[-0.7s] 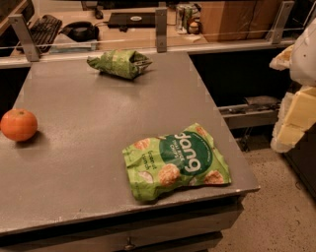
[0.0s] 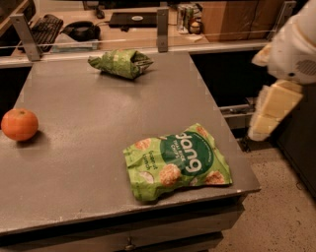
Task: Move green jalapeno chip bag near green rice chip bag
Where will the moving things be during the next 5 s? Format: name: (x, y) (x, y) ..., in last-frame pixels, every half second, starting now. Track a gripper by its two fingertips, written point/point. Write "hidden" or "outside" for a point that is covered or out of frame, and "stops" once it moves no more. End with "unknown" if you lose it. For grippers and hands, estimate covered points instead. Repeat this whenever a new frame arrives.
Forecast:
crumpled green jalapeno chip bag: (120, 64) (120, 64) (120, 64) (120, 64) (120, 64) (120, 64) (120, 63) (120, 61) (118, 54) (118, 55) (121, 68)
white robot gripper with yellow fingers: (256, 136)/(255, 61) (230, 122)/(233, 54) (203, 108)/(212, 48) (172, 95)/(185, 41) (128, 80)/(146, 35) (113, 77)/(129, 39) (114, 74)/(125, 48) (117, 68)/(122, 54) (120, 60)/(123, 49) (121, 62)/(125, 50) (126, 76)/(129, 61)

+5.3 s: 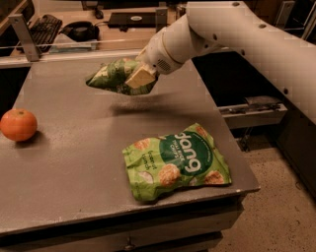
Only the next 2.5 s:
crumpled green jalapeno chip bag: (123, 77) (135, 99) (141, 112) (145, 120) (146, 123) (146, 124)
white robot gripper with yellow fingers: (129, 85)/(132, 68) (140, 106)/(143, 88) (146, 118)/(148, 97) (149, 124)/(151, 100) (163, 126)/(167, 90) (183, 125)/(191, 72)

